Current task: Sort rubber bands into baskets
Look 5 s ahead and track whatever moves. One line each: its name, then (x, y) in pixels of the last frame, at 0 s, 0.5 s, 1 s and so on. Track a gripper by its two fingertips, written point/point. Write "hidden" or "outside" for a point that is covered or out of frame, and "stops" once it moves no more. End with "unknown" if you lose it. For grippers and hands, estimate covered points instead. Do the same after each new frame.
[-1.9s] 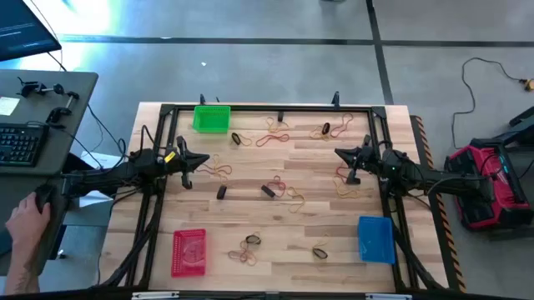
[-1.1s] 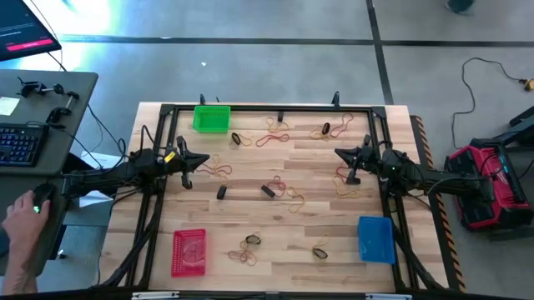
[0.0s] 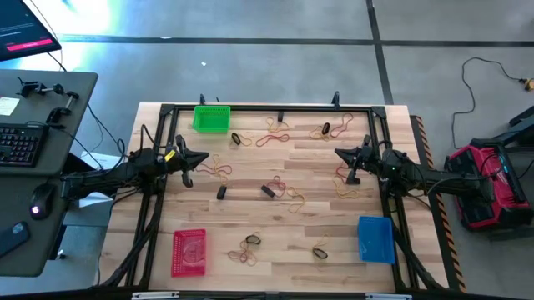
robot's right gripper: (335, 150)/(335, 150) (335, 150)/(335, 150) (336, 146)/(336, 146) (336, 146)/(336, 146) (337, 145)/(337, 145) (332, 138)/(332, 138) (324, 131)/(324, 131) (314, 131)/(316, 128) (313, 137)/(319, 131) (324, 129)/(331, 124) (325, 130)/(332, 126)

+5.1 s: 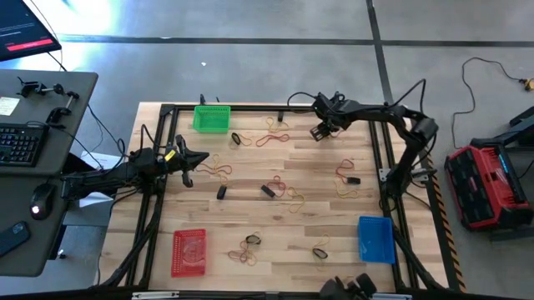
robot's right gripper: (325, 130)/(331, 127) (329, 126)/(330, 125) (330, 126)/(330, 126) (326, 128)/(331, 125) (325, 126)/(326, 126) (328, 121)/(328, 121) (326, 138)/(326, 138) (341, 179)/(341, 179) (358, 210)/(358, 210) (369, 226)/(369, 226) (370, 229)/(370, 229)

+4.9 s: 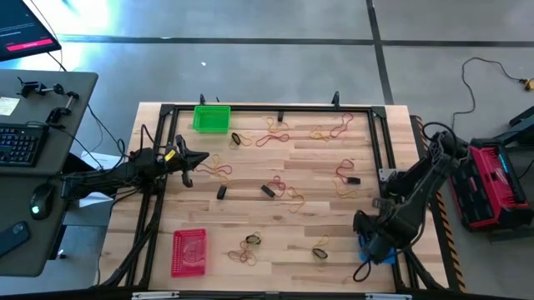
robot's left gripper: (209, 154)/(209, 154) (209, 154)/(209, 154) (209, 154)/(209, 154) (209, 154)/(209, 154) (209, 155)/(209, 155) (210, 160)/(210, 160) (214, 163)/(214, 163) (215, 168)/(215, 168) (219, 168)/(219, 168) stops
robot's right gripper: (371, 229)/(371, 229) (370, 232)/(370, 232) (369, 234)/(369, 233) (373, 235)/(373, 228) (352, 215)/(352, 215) (305, 196)/(305, 196) (288, 176)/(288, 176) stops

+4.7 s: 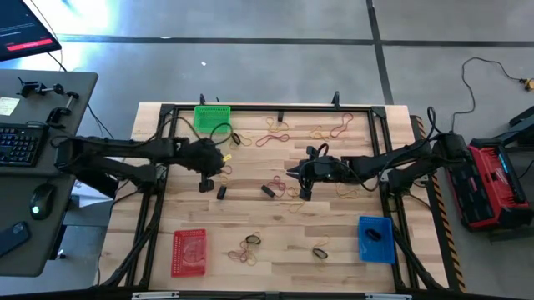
robot's left gripper: (221, 172)/(221, 172) (221, 171)/(221, 172) (222, 172)/(220, 177) (219, 172)/(218, 177) (220, 175)/(220, 175) (221, 178)/(220, 180) (222, 176)/(221, 180) (220, 178)/(219, 179) (222, 174)/(222, 174) (218, 177)/(218, 177) (204, 210)/(204, 210)

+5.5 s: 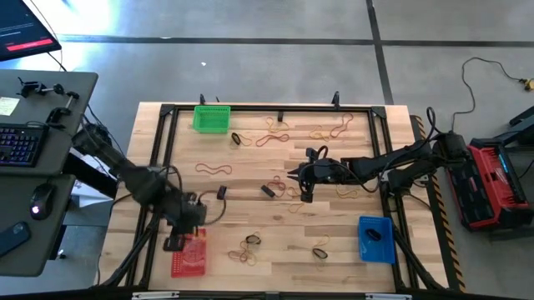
yellow rubber band: (191, 238) hidden hidden hidden hidden hidden (193, 251) stops
robot's left gripper: (191, 234)/(191, 234) (194, 253)/(194, 253) (194, 252)/(194, 252) (187, 247)/(187, 247) (193, 249)/(193, 251) (194, 247)/(194, 252) (202, 240)/(202, 240) (230, 223)/(230, 223) (250, 206)/(250, 206) (253, 199)/(253, 199) (254, 196)/(254, 196)
robot's right gripper: (287, 176)/(288, 174) (287, 176)/(288, 174) (287, 176)/(288, 174) (287, 176)/(288, 174) (287, 176)/(288, 174) (287, 176)/(288, 174) (288, 179)/(288, 177) (288, 181)/(288, 179) (295, 194)/(295, 190) (303, 204)/(304, 193) (299, 205)/(300, 195)

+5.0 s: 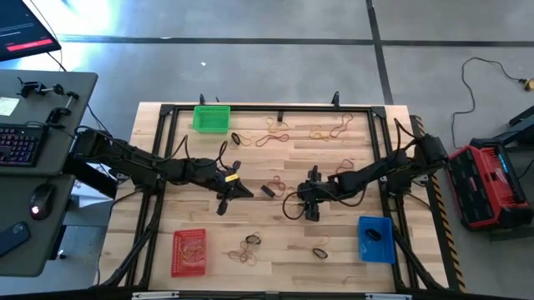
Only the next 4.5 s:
yellow rubber band: (296, 200) (296, 200) (290, 190) (285, 188) (280, 186) (276, 185) (268, 179) (246, 154) (231, 129) hidden
robot's left gripper: (254, 196)/(254, 196) (254, 195)/(254, 195) (254, 187)/(254, 191) (259, 184)/(259, 193) (274, 182)/(276, 193) (273, 183)/(274, 188) (269, 179)/(269, 179) (247, 144)/(247, 144) (220, 110)/(220, 110) (215, 114)/(215, 114)
robot's right gripper: (299, 205)/(300, 195) (299, 201)/(299, 200) (286, 187)/(286, 187) (278, 181)/(278, 181) (278, 181)/(278, 181) (277, 182)/(277, 182) (278, 182)/(278, 179) (278, 179)/(280, 172) (280, 172)/(280, 171) (280, 168)/(280, 168)

